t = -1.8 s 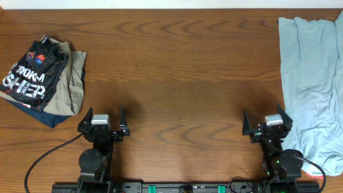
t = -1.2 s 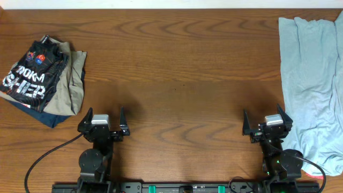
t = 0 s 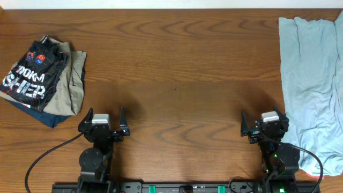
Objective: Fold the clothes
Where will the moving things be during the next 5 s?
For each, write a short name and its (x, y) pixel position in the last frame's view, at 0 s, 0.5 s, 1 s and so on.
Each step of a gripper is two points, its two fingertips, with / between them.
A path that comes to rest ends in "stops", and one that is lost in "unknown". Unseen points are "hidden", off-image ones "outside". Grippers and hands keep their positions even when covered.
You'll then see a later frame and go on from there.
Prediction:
light blue t-shirt: (312, 95) (312, 95) (312, 95) (312, 95) (312, 95) (312, 95) (312, 95) (312, 95) (310, 86) (304, 82) (292, 85)
robot's left gripper: (94, 109)/(122, 109) (94, 109)/(122, 109) (97, 113)/(123, 112) (110, 110)/(135, 110) (112, 111)/(137, 111) (112, 111)/(137, 111) (112, 111)/(137, 111) (112, 110)/(137, 110) stops
robot's right gripper: (243, 112)/(272, 106) (246, 112)/(276, 108) (255, 112)/(285, 113) (241, 110)/(269, 107) (276, 123)/(302, 140) (272, 126)/(293, 140) (283, 135)/(289, 139) (283, 137)/(283, 137) (299, 85)/(299, 85) (275, 60)/(275, 60) (219, 73)/(219, 73)

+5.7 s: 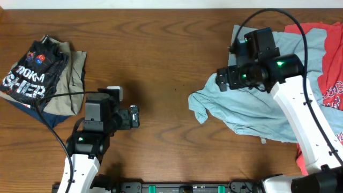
light blue t-shirt: (276, 89) (276, 89) (273, 88) (260, 85) (245, 92) (245, 92) (245, 92) (220, 76) (208, 75) (207, 75) (203, 75)
red printed t-shirt: (319, 98) (319, 98) (319, 98) (316, 98) (311, 96) (311, 96) (311, 96) (305, 95) stops
robot's left gripper: (115, 107)/(139, 108) (120, 110)/(143, 109) (120, 110)/(143, 109) (120, 110)/(143, 109) (126, 111)/(148, 108) (158, 108)/(177, 108) (181, 114)/(181, 114) (124, 64)/(139, 57) (157, 116)/(176, 110) (196, 120)/(209, 118) (176, 119)/(176, 119)
robot's right gripper: (217, 80)/(243, 76) (216, 107)/(233, 102) (217, 115)/(218, 114) (180, 105)/(181, 105) (195, 104)/(216, 103) (236, 114)/(260, 119) (239, 117)/(265, 122) (245, 117)/(271, 123) stops

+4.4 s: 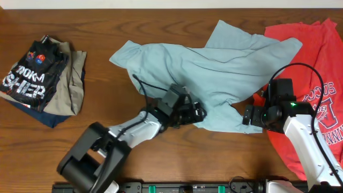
light blue t-shirt: (208, 75) (205, 75) (196, 73) (196, 73) (196, 73) (195, 75) (183, 82) (180, 84) stops
red printed t-shirt: (305, 95) (305, 95) (305, 95) (305, 95) (305, 95) (305, 95) (305, 95) (305, 95) (310, 95) (314, 95) (315, 95)
robot's left gripper: (190, 118)/(207, 115) (189, 122)/(189, 122) (129, 113)/(139, 105) (141, 121)/(156, 114) (162, 113)/(174, 108) (159, 122)/(159, 122) (110, 119)/(111, 119) stops
robot's right gripper: (245, 117)/(271, 124) (245, 117)/(271, 124) (245, 117)/(271, 123) (245, 117)/(271, 123) (245, 117)/(271, 123) (245, 117)/(271, 123) (254, 118)/(262, 120) (250, 116)/(250, 116) (296, 107)/(296, 107) (292, 94)/(298, 100) (272, 83)/(272, 83)

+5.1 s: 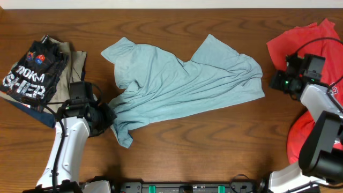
light blue t-shirt: (180, 84) (180, 84) (180, 84) (180, 84) (180, 84) (181, 86) (180, 69) (196, 65) (197, 64) (198, 62) (138, 6)
robot's left gripper: (111, 118)/(112, 118) (111, 115)/(111, 114) (111, 113)/(111, 113) (111, 113)/(111, 113) (111, 113)/(111, 113) (116, 115)/(117, 115) (97, 77)/(97, 77) (61, 51)/(62, 51) (87, 44)/(87, 44) outside outside
robot's right gripper: (272, 78)/(272, 78) (283, 71)/(283, 71) (302, 78)/(311, 82) (256, 93)/(268, 99) (246, 98)/(246, 98) (253, 107)/(253, 107) (287, 65)/(287, 65) outside (326, 39)/(326, 39) outside outside

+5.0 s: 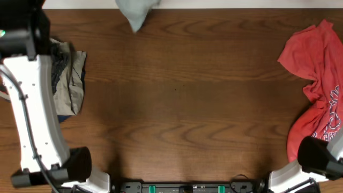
light blue t-shirt: (138, 6) (193, 39) (195, 73) (196, 81) (198, 72) (198, 67) (197, 66) (196, 66) (196, 66) (195, 71) (196, 78)
robot's left gripper: outside (109, 59)/(109, 58) (127, 121)/(128, 121) (123, 132)/(124, 132) (125, 102)/(126, 102) (128, 82)/(128, 82) (121, 82)/(137, 74) (113, 99)/(131, 90) (119, 105)/(127, 101) (114, 113)/(114, 112) (103, 118)/(105, 118)
robot's right gripper: outside (303, 47)/(303, 47) (281, 107)/(281, 107) (286, 122)/(286, 122) (284, 99)/(284, 99) (280, 77)/(280, 77) (273, 68)/(283, 71) (276, 86)/(285, 89) (279, 95)/(279, 95) (283, 99)/(283, 99) (283, 104)/(283, 104)

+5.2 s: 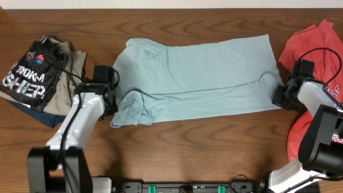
robot's left gripper: (97, 110)/(103, 109) (116, 105)/(124, 103) (134, 115)/(143, 114) (139, 113)/(140, 113) (120, 81)/(127, 79) (117, 108)/(124, 105) (115, 115)/(125, 112) (119, 112)/(120, 111) (114, 116)/(124, 113) (111, 119)/(117, 117) (105, 133)/(105, 133)
robot's right gripper: (283, 104)/(283, 104) (283, 104)/(283, 104) (283, 104)/(284, 105) (283, 104)/(284, 105) (283, 104)/(284, 104) (283, 104)/(284, 105) (283, 104)/(283, 104) (282, 107)/(282, 107) (281, 108)/(281, 108) (281, 108)/(281, 108) (280, 118)/(280, 118)

